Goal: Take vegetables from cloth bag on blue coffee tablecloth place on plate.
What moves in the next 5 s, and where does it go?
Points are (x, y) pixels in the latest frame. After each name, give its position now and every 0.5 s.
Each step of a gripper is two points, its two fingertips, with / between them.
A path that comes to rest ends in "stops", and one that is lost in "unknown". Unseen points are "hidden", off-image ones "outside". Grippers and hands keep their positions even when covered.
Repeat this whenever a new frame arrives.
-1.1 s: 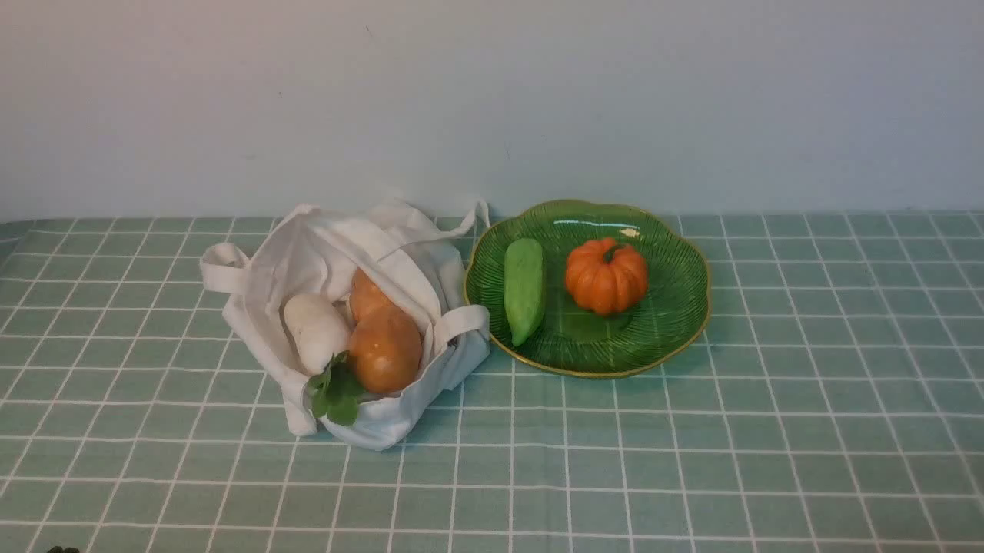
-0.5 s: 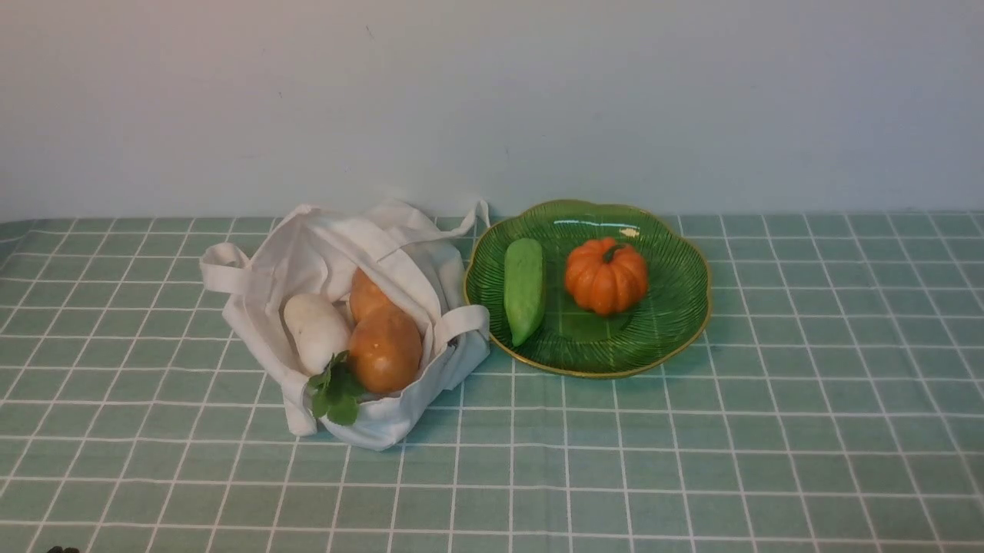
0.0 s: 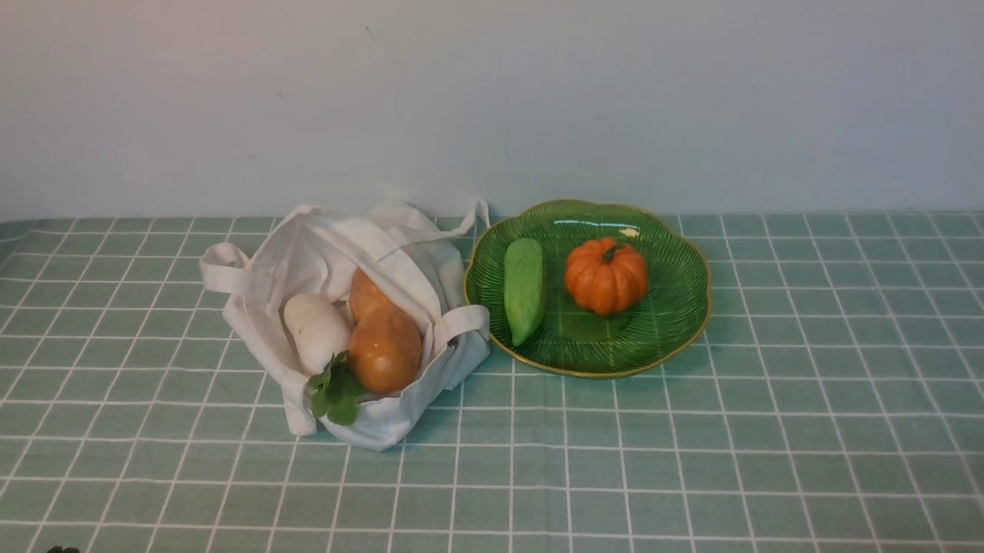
brown potato: (384, 347) (384, 347) (384, 347) (384, 347) (384, 347) (384, 348) (382, 353) (381, 358) (405, 356) (480, 341) (555, 325)
robot's left gripper: outside outside outside (118, 458)/(118, 458) (244, 396)/(248, 395) (332, 320)/(367, 322) (356, 296)/(425, 318) (353, 339)/(416, 361) (349, 315)/(405, 339) (518, 225)/(576, 237) (555, 279)/(614, 287)

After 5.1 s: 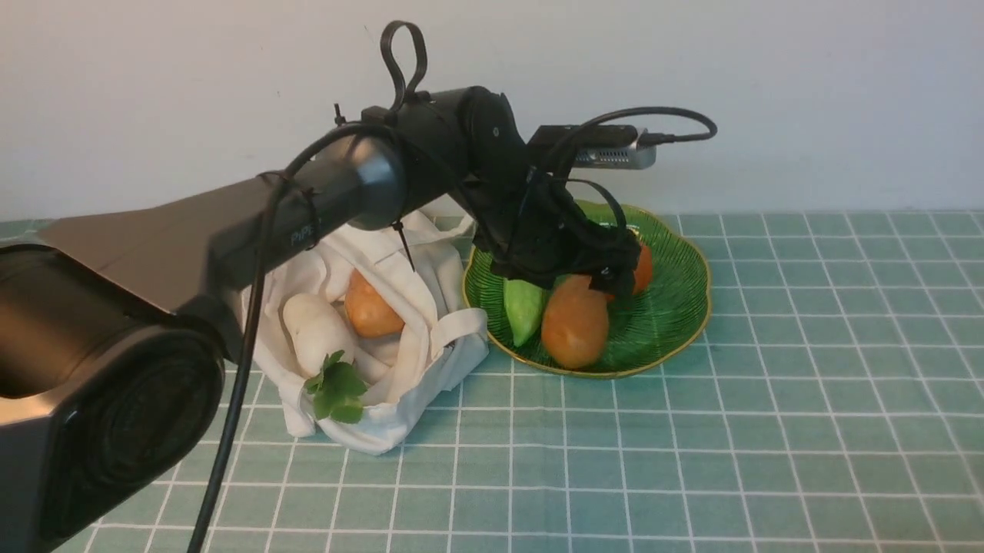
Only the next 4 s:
robot's left gripper: (558, 281)/(627, 290) (572, 185)/(610, 191) (424, 61)/(424, 61) (286, 302)/(286, 302) (223, 485)/(223, 485) (218, 526)/(218, 526) outside outside outside

